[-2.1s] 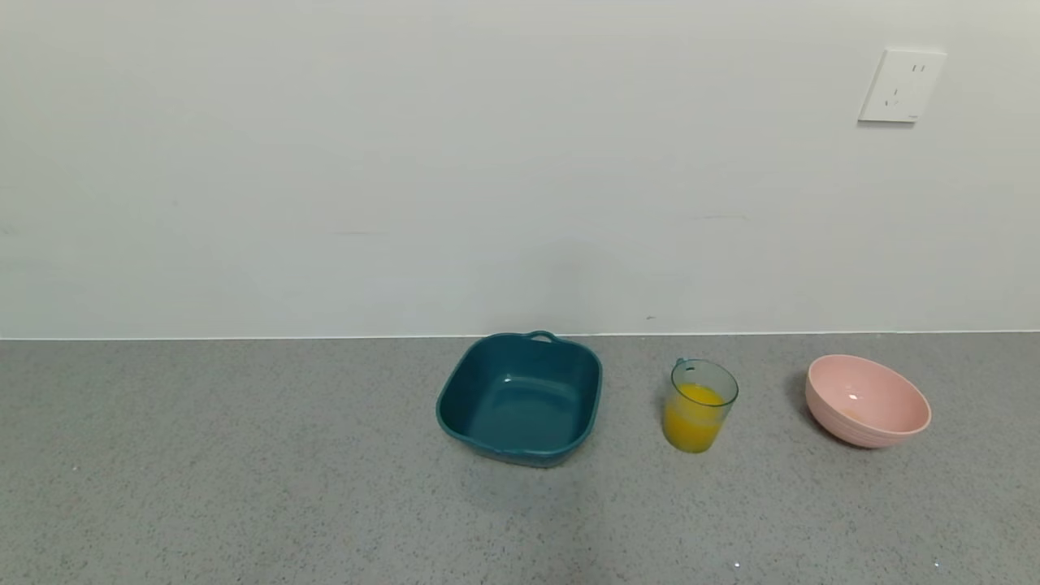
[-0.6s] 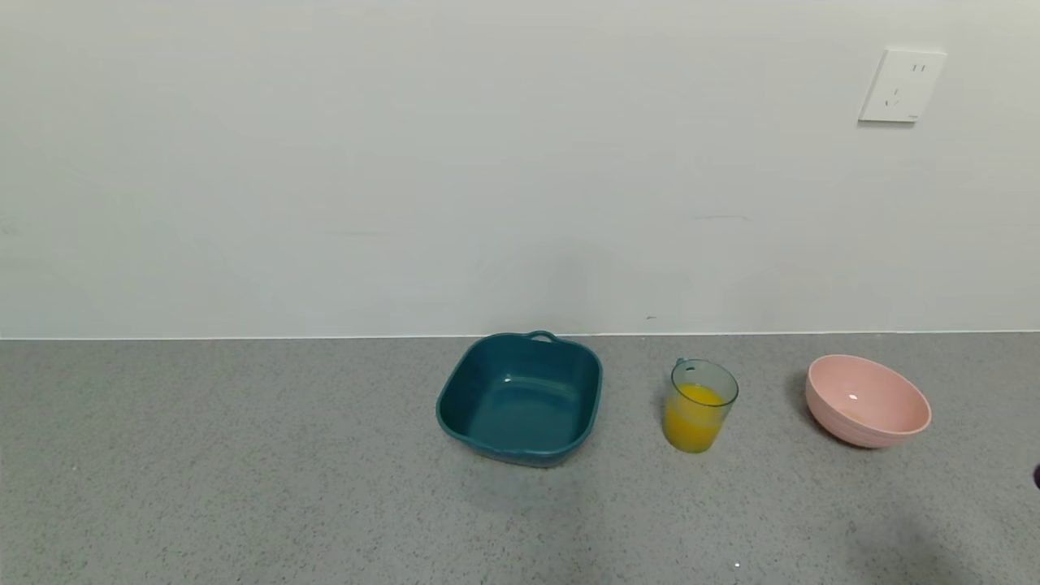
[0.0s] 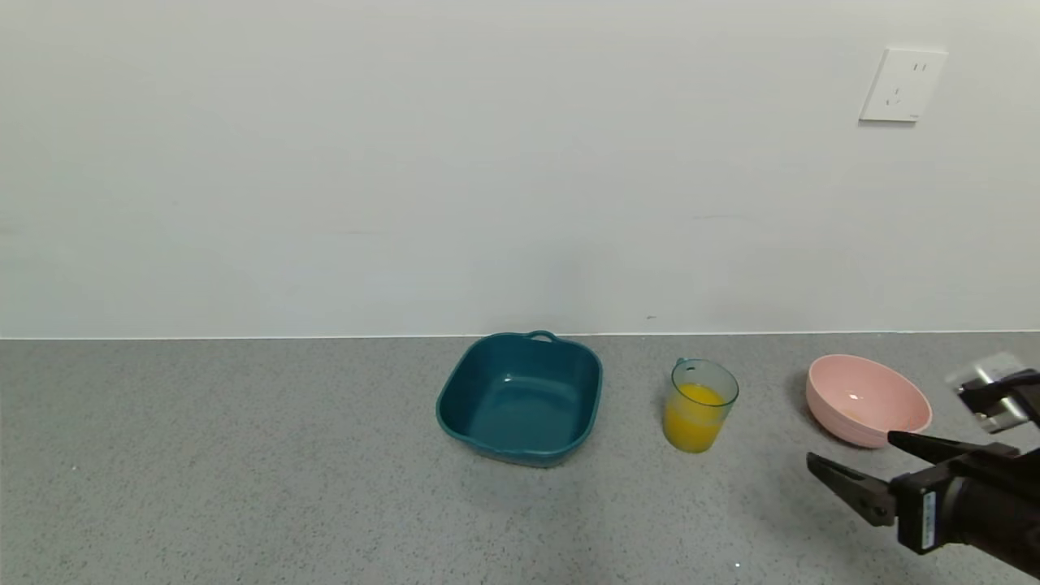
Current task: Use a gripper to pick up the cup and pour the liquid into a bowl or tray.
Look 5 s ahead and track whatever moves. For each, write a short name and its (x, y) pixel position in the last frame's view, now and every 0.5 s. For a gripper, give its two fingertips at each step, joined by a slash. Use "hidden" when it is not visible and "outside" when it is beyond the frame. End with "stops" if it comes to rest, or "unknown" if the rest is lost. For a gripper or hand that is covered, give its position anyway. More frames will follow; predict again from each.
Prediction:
robot's right gripper: (826, 459)/(905, 435) (734, 454)/(805, 435) (691, 436)/(756, 422) (675, 424)/(737, 413) (667, 414)/(728, 404) (663, 412)/(723, 402) (662, 408)/(722, 400) (667, 409)/(715, 402) (668, 409)/(715, 402) (671, 404)/(718, 397) (669, 401)/(716, 394)

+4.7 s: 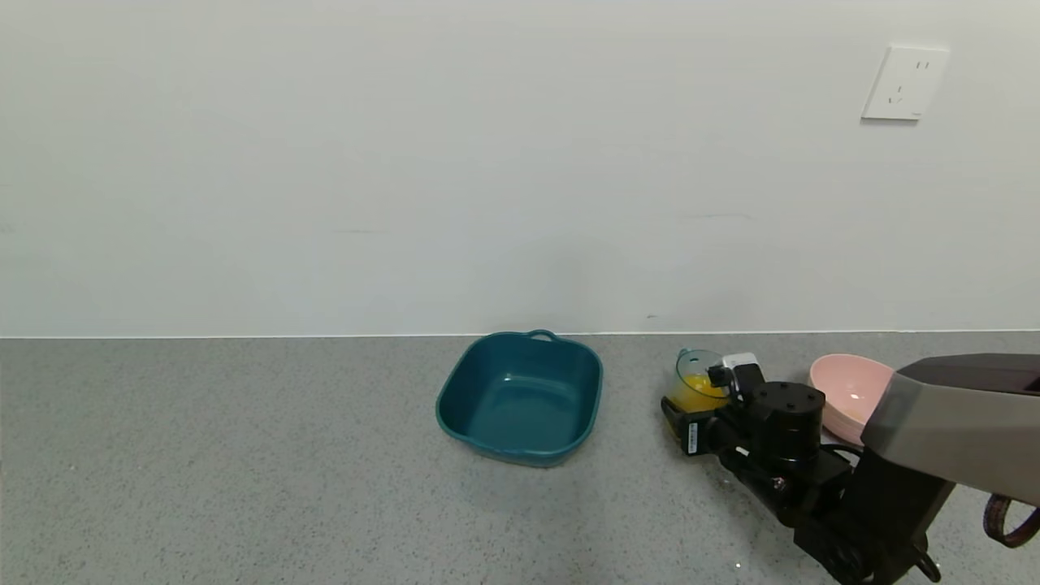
translucent blue cup: (702, 397) (701, 394) (711, 381) (727, 366) (775, 344) (846, 337) (917, 330) (962, 329) (976, 334) stops
robot's right gripper: (671, 401)/(718, 395) (668, 401)/(716, 394) (672, 393)/(721, 385) (687, 379)/(738, 371) (731, 351)/(785, 344) (790, 338)/(846, 334) (869, 336)/(929, 333) (926, 338)/(990, 332) (942, 346)/(1007, 337) (941, 352)/(1004, 336) (938, 358)/(999, 335)

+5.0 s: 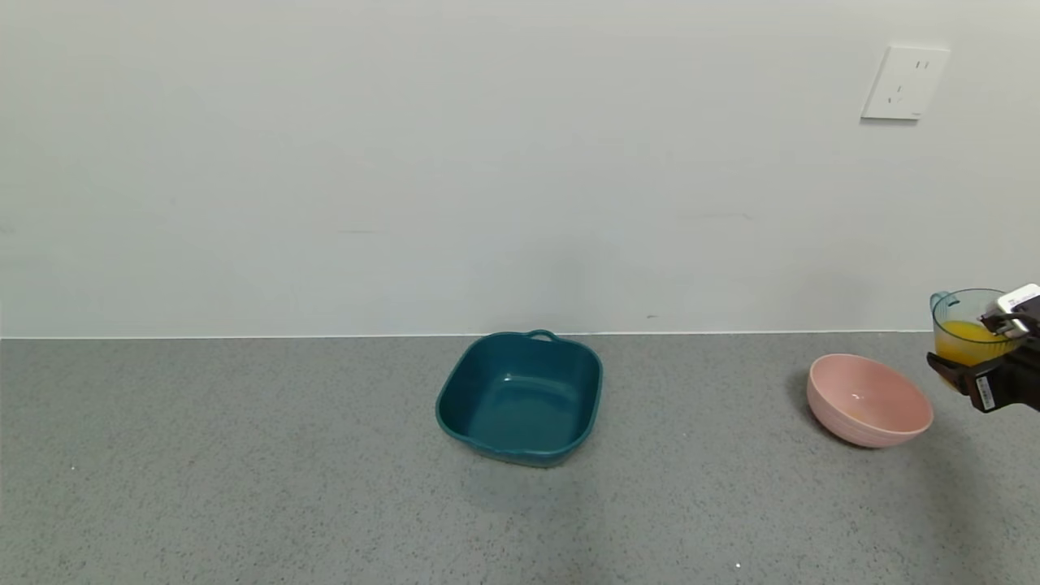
translucent blue cup: (975, 338) (974, 338) (972, 340) (968, 342) (965, 345) (963, 348) (962, 354) (965, 353) (965, 354) (960, 354) (954, 351)
robot's right gripper: (938, 358)/(999, 335) (937, 359)/(997, 333) (942, 364)/(1000, 332) (944, 367)/(999, 332) (945, 371)/(998, 333) (946, 375)/(995, 335) (952, 384)/(994, 340) (957, 383)/(996, 337) stops

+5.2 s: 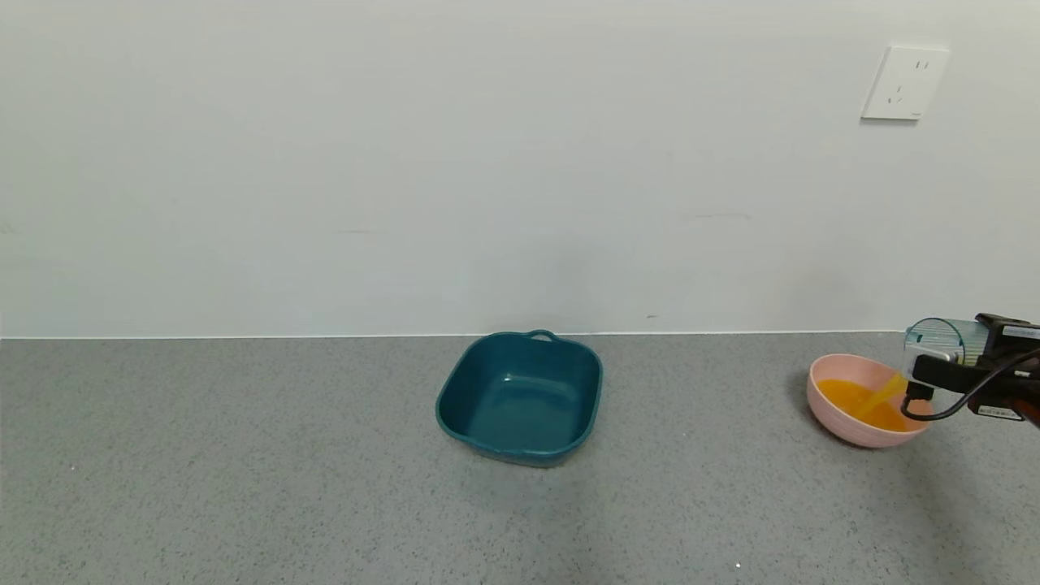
translucent blue cup: (952, 349) (953, 337) (939, 328) (934, 330) (928, 332) (936, 337) (952, 344) (971, 350) (983, 335) (958, 322) (895, 315)
robot's right gripper: (968, 375)/(983, 322) (978, 360)/(984, 306) (968, 349)/(968, 295) (954, 350)/(951, 297) (953, 351)/(950, 298) (957, 355)/(955, 302) (974, 369)/(986, 315) (983, 384)/(1017, 333) (976, 368)/(1032, 327) (948, 343)/(1016, 311) (873, 331)/(943, 311)

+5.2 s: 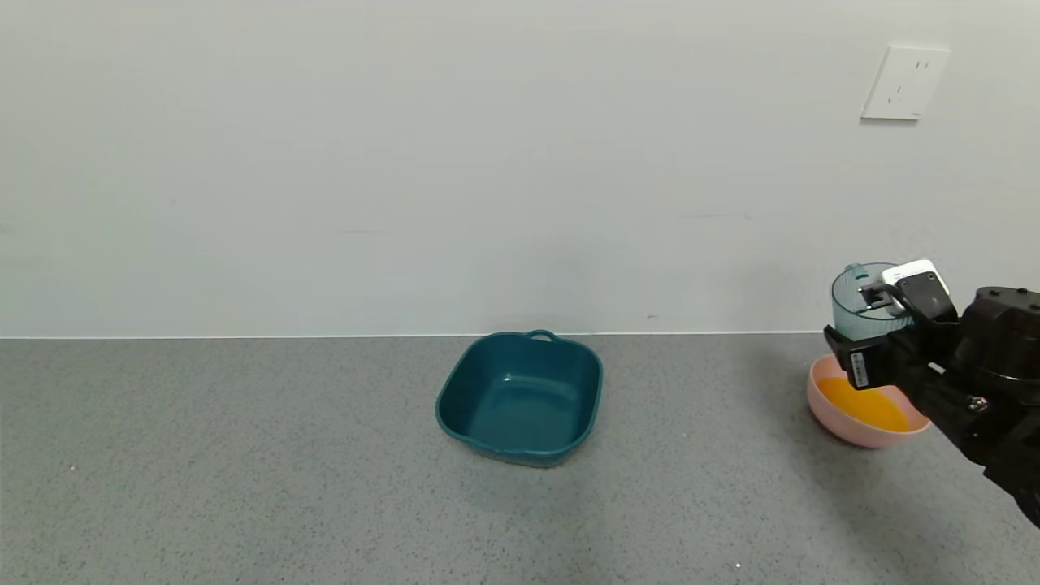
translucent blue cup: (869, 312) (789, 323) (738, 333) (703, 344) (686, 356) (684, 361) (682, 366) (683, 368) stops
robot's right gripper: (831, 332)/(898, 316) (750, 336)/(809, 331) (706, 345)/(759, 341) (678, 356)/(727, 353) (664, 363)/(710, 361) (663, 368)/(708, 365) (662, 373)/(707, 370) (661, 374)/(708, 371) (659, 377)/(712, 373) (668, 394)/(726, 387) (699, 398)/(766, 387)

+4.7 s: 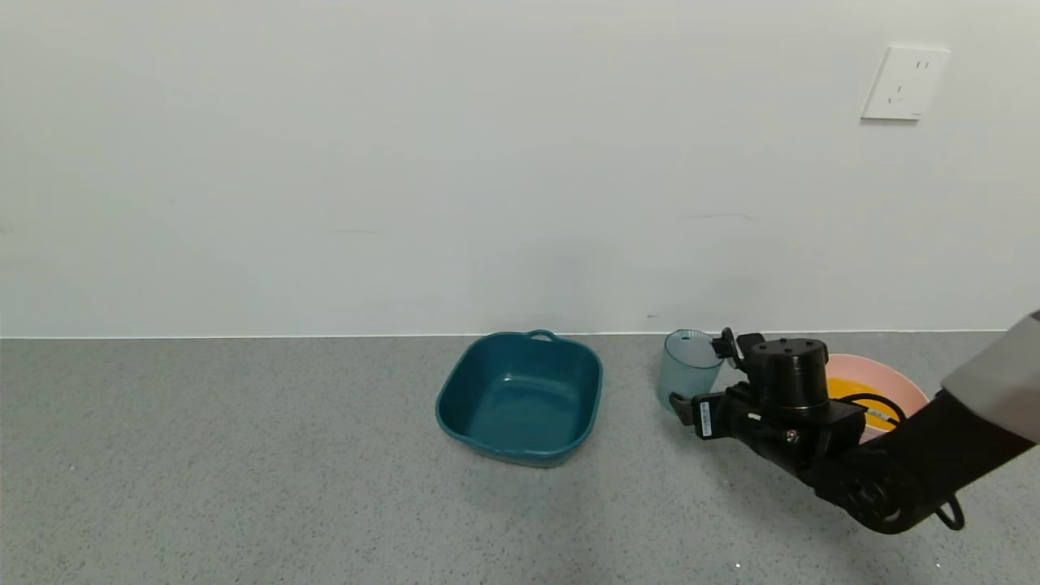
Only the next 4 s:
robot's right gripper: (679, 398)/(740, 389) (730, 401)/(804, 386) (880, 433)/(971, 406) outside outside outside outside outside outside

